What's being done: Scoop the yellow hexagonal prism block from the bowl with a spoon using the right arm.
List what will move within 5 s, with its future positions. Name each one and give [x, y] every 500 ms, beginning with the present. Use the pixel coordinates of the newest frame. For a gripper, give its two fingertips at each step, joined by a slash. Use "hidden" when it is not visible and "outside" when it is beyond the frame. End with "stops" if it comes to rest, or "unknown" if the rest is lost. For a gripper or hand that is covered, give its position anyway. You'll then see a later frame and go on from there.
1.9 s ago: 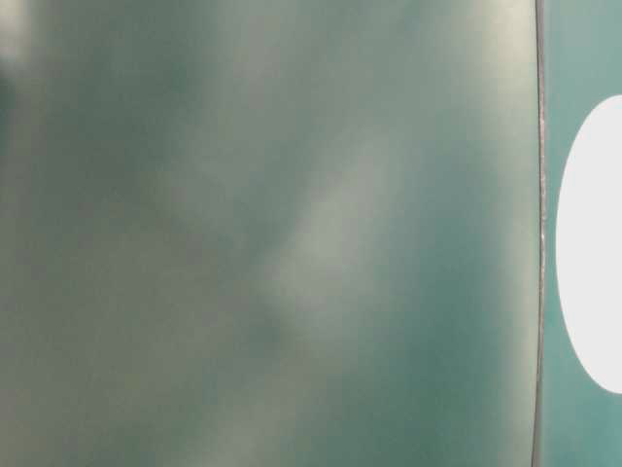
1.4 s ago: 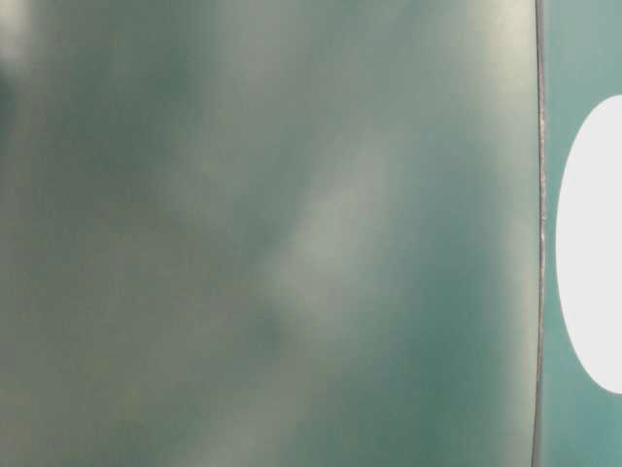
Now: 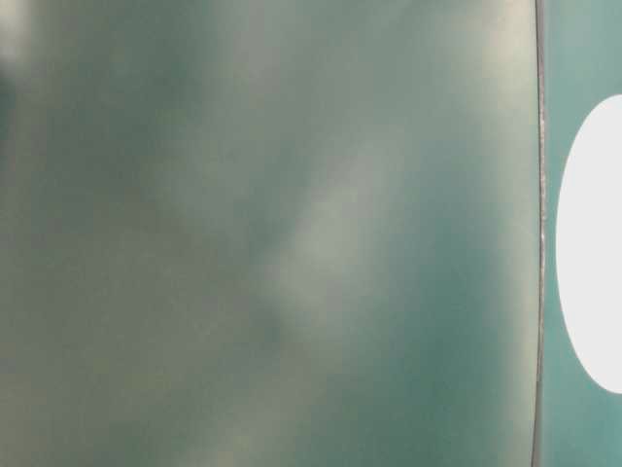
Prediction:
red plastic spoon: hidden hidden hidden hidden hidden hidden hidden hidden hidden [507, 80] [547, 128]
robot's right gripper: outside outside outside outside outside outside outside outside outside [458, 23]/[448, 51] [512, 122]/[497, 137]

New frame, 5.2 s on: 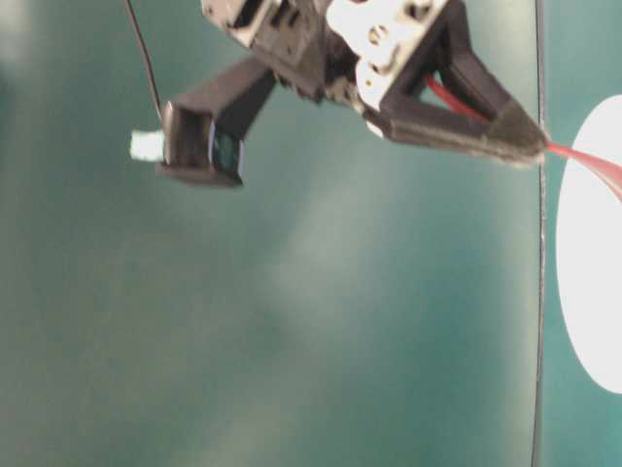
red plastic spoon: [569, 155] [581, 151] [586, 138] [600, 126] [614, 128] [610, 163] [599, 200] [610, 197] [620, 195] [619, 198] [617, 200]
robot's right gripper: [535, 155]/[519, 167] [554, 141]/[537, 158] [561, 127]/[544, 143] [569, 115]/[552, 131] [592, 113]/[572, 129] [601, 164]/[578, 172] [575, 207]/[552, 207] [593, 199]/[566, 199] [609, 195]/[579, 196] [598, 210]/[567, 209] [606, 200]/[572, 201]

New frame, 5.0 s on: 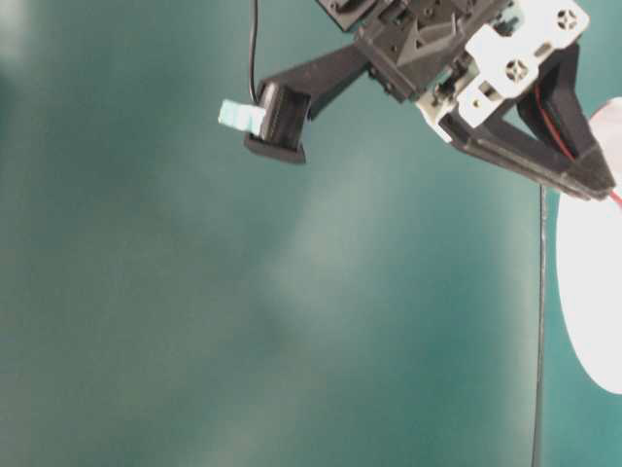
red plastic spoon: [617, 200] [561, 200] [512, 141] [548, 117] [584, 127] [598, 151] [598, 186] [595, 213] [578, 212] [559, 215] [538, 222]
yellow hexagonal prism block: hidden hidden hidden hidden hidden hidden hidden [619, 308] [608, 313] [590, 316] [564, 314]
robot's right gripper: [604, 198]/[571, 199] [535, 189]/[509, 190] [478, 118]/[462, 137] [510, 108]/[497, 132] [544, 131]/[528, 149] [607, 145]/[583, 159] [589, 203]/[563, 208] [578, 215]/[552, 219] [574, 205]/[547, 211] [536, 213]/[511, 216] [533, 217]/[507, 219]

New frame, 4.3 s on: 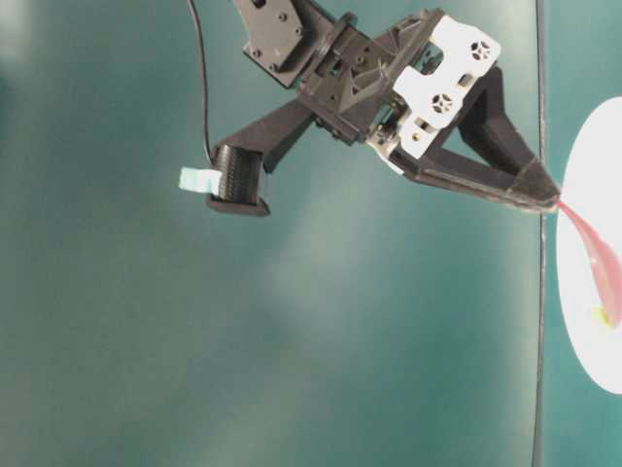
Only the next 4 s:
red plastic spoon: [568, 212] [547, 219] [526, 226] [495, 226] [428, 197] [360, 169] [322, 152] [329, 154] [334, 156]
yellow hexagonal prism block: [602, 316] [575, 315] [549, 313] [512, 307] [438, 284] [364, 260] [324, 247] [331, 248] [337, 249]
robot's right gripper: [546, 207]/[520, 212] [533, 215]/[508, 218] [528, 221]/[502, 223] [460, 218]/[440, 220] [357, 171]/[346, 180] [294, 122]/[288, 141] [290, 119]/[284, 139] [293, 120]/[287, 140] [305, 124]/[298, 143]

